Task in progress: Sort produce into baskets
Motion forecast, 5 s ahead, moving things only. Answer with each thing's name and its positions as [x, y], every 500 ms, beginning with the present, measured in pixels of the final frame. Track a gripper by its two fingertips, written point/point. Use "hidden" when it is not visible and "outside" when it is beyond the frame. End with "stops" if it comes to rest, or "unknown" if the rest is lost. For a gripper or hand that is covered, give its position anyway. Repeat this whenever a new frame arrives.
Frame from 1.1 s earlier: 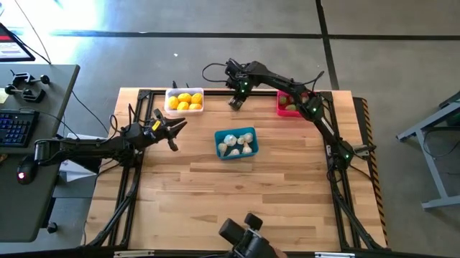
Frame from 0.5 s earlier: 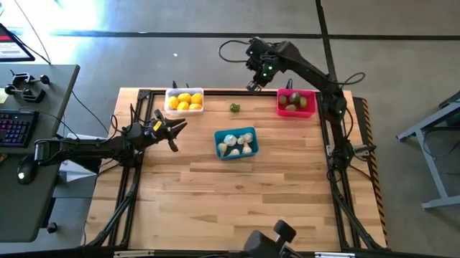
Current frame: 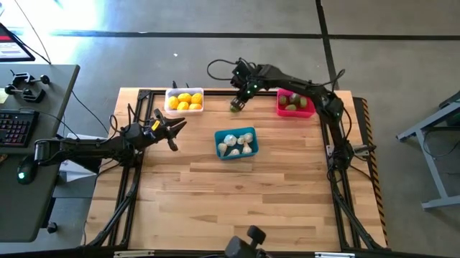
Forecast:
green lime: [235, 108] hidden hidden hidden hidden hidden hidden hidden hidden [285, 102] [285, 102]
robot's left gripper: [185, 119]/[187, 122] [185, 119]/[187, 122] [185, 119]/[187, 122] [185, 119]/[186, 121] [185, 119]/[187, 122] [185, 119]/[186, 122] [183, 118]/[184, 120] [183, 118]/[185, 121] [180, 117]/[182, 120] [176, 117]/[178, 120] [175, 119]/[176, 122]
robot's right gripper: [238, 99]/[238, 99] [231, 105]/[236, 99] [232, 110]/[239, 103] [230, 112]/[237, 105] [231, 111]/[234, 108] [257, 95]/[261, 92] [285, 103]/[290, 101] [285, 103]/[295, 99] [282, 95]/[283, 95] [269, 116]/[269, 116] [281, 120]/[281, 120]

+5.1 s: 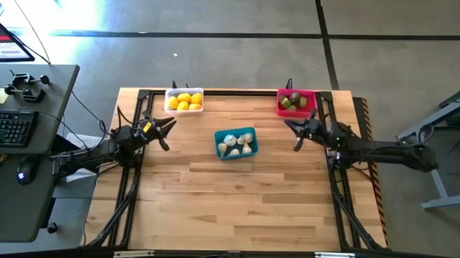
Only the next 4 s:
robot's right gripper: [284, 120]/[284, 120] [292, 123]/[292, 123] [299, 116]/[299, 116] stops

